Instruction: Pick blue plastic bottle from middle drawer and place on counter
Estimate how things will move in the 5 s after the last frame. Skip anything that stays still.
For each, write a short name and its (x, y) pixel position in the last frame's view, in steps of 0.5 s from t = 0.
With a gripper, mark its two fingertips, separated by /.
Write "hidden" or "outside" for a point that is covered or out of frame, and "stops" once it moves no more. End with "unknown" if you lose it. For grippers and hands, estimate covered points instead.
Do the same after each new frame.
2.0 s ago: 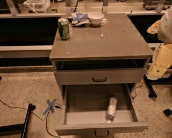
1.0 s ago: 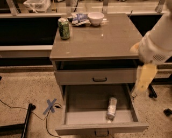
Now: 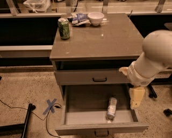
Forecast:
robot gripper with yellow fingers: (119, 70)/(132, 109) (120, 73)/(136, 110) (122, 76)/(139, 112) (122, 80)/(140, 112) (117, 84)/(140, 110) (117, 88)/(140, 113) (113, 92)/(137, 115) (107, 101)/(134, 118) (103, 107)/(130, 120) (100, 110)/(127, 119) (101, 111)/(121, 118)

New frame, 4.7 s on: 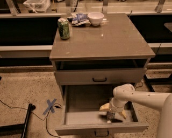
clear plastic bottle with blue label: (112, 109) (112, 109) (111, 109) (117, 102) (125, 97) (137, 94) (149, 79) (148, 60) (127, 55) (112, 50) (101, 46)
robot gripper with yellow fingers: (99, 110)/(126, 119) (102, 112)/(119, 117) (105, 111)/(116, 115) (111, 103)/(120, 109) (119, 97)/(128, 106) (130, 94)/(140, 105) (141, 80)/(151, 92) (138, 62)/(150, 74) (117, 57)/(130, 67) (104, 51)/(117, 60) (93, 46)/(107, 53)

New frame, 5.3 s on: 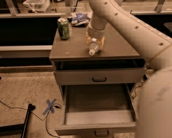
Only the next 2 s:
clear plastic bottle with blue label: (95, 43) (93, 40) (91, 40) (89, 40) (89, 41)
robot gripper with yellow fingers: (87, 44)/(101, 49) (85, 41)/(99, 46) (83, 41)/(97, 46) (81, 37)/(99, 45) (78, 29)/(112, 43)

